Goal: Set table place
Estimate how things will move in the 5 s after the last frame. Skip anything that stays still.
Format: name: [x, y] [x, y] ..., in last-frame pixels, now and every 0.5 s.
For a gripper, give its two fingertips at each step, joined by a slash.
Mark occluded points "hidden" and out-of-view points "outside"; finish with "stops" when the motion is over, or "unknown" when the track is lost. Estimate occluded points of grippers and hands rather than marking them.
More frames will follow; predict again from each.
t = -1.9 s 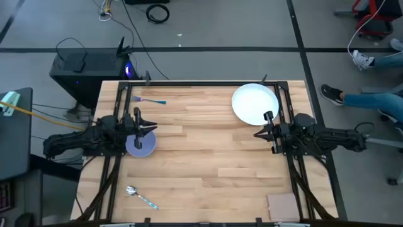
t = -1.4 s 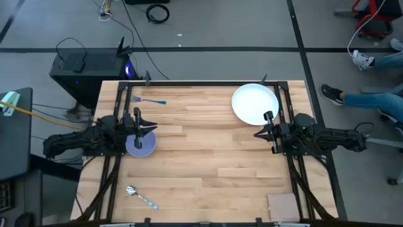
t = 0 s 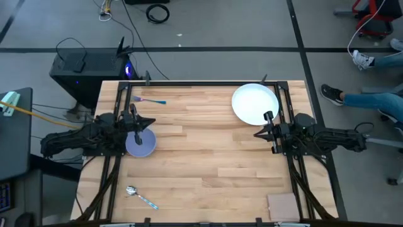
white plate: [255, 104] [255, 104] [255, 104] [255, 104] [255, 104] [255, 104] [255, 104] [255, 104] [249, 106] [230, 110] [211, 131]
robot's left gripper: [156, 120]/[156, 120] [162, 116]/[162, 116] [171, 116]/[171, 116] stops
robot's right gripper: [254, 135]/[254, 134] [254, 135]/[254, 134] [254, 134]/[254, 133] [252, 125]/[252, 125] [247, 123]/[247, 123] [237, 120]/[240, 116] [240, 119]/[243, 116] [240, 121]/[242, 119] [242, 121]/[242, 121] [227, 128]/[227, 128] [220, 152]/[220, 152]

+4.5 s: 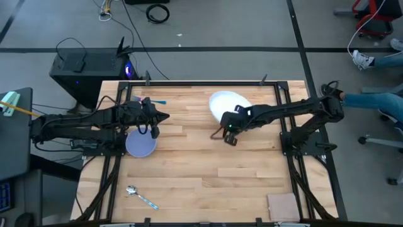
white plate: [230, 110] [211, 131] [207, 142] stops
robot's left gripper: [170, 115]/[170, 116] [170, 115]/[170, 116] [170, 115]/[170, 116] [170, 116]/[170, 116] [165, 114]/[165, 114] [147, 119]/[147, 119] [146, 126]/[147, 127] [144, 127]/[145, 130] [143, 128]/[143, 134] [145, 126]/[146, 132] [147, 124]/[148, 130]
robot's right gripper: [227, 128]/[227, 128] [220, 152]/[220, 152] [220, 164]/[219, 163] [220, 166]/[218, 162] [217, 151]/[217, 150] [217, 136]/[217, 136] [217, 136]/[217, 136] [217, 136]/[217, 136] [217, 136]/[217, 135] [216, 131]/[216, 131] [217, 131]/[217, 131]

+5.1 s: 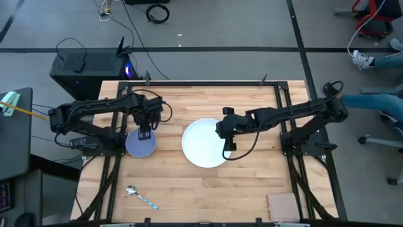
purple bowl: [140, 143] [147, 140] [154, 137] [167, 134] [188, 133] [200, 136] [202, 138] stops
robot's left gripper: [148, 126]/[148, 131] [147, 128]/[148, 133] [149, 129]/[149, 129] [170, 117]/[170, 117] [198, 119]/[198, 120] [208, 125]/[208, 126] [211, 126]/[210, 128] [211, 123]/[209, 128] [197, 118]/[196, 123] [183, 124]/[182, 129] [160, 135]/[161, 140]
robot's right gripper: [217, 131]/[217, 131] [217, 131]/[217, 131] [217, 131]/[217, 131] [221, 128]/[221, 127] [230, 125]/[230, 125] [234, 125]/[234, 125] stops

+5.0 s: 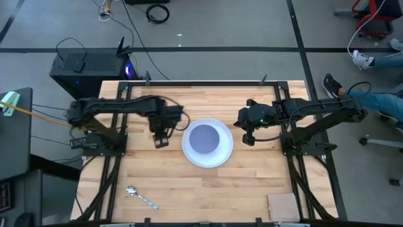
spoon with light blue handle: [142, 197] [142, 197] [142, 197] [142, 197] [142, 197] [142, 197] [143, 195] [147, 193] [156, 189] [173, 169] [193, 145]
robot's left gripper: [160, 135]/[161, 140] [152, 154]/[153, 159] [148, 184]/[147, 189] [141, 190]/[140, 196] [144, 195]/[143, 201] [142, 195]/[141, 201] [143, 194]/[142, 199] [143, 193]/[143, 194] [153, 189]/[153, 190] [166, 183]/[166, 183] [190, 150]/[190, 150]
robot's right gripper: [235, 125]/[235, 125] [234, 126]/[234, 126] [234, 134]/[234, 134] [234, 136]/[234, 136] [232, 140]/[232, 140] [231, 140]/[231, 140] [232, 140]/[231, 140] [231, 140]/[231, 140] [231, 140]/[231, 140] [232, 140]/[232, 140] [237, 141]/[237, 140]

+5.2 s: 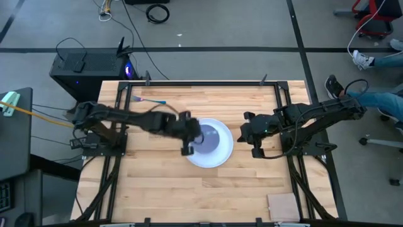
spoon with light blue handle: [201, 135] [213, 137] stops
robot's left gripper: [198, 136]/[198, 136] [214, 136]/[214, 137] [215, 138]/[215, 139] [214, 137]/[214, 139] [195, 120]/[195, 120] [164, 102]/[164, 102] [149, 100]/[149, 100] [147, 100]/[148, 101] stops

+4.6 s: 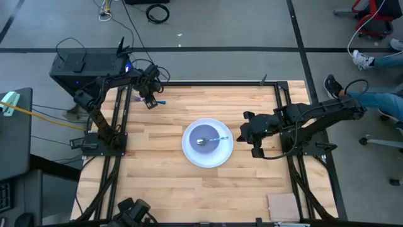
iridescent fork: [149, 100] [149, 100] [149, 99] [150, 99] [151, 99] [153, 99] [156, 100] [159, 102] [172, 109] [188, 124] [193, 124]
robot's left gripper: [149, 97]/[150, 101] [147, 97]/[148, 100] [146, 99]/[148, 103] [148, 95]/[149, 98] [148, 99]/[149, 102] [150, 102]/[150, 102] [154, 107]/[154, 107] [157, 104]/[157, 105] [168, 107]/[168, 108] [188, 123]/[188, 123] [193, 122]/[193, 122]
robot's right gripper: [238, 141]/[237, 141] [238, 141]/[237, 141] [238, 141]/[237, 141] [237, 139]/[237, 139] [237, 139]/[237, 138] [237, 139]/[237, 138] [237, 138]/[237, 137] [234, 130]/[235, 125] [223, 140]/[224, 132] [216, 142]/[216, 134] [215, 142]/[215, 134]

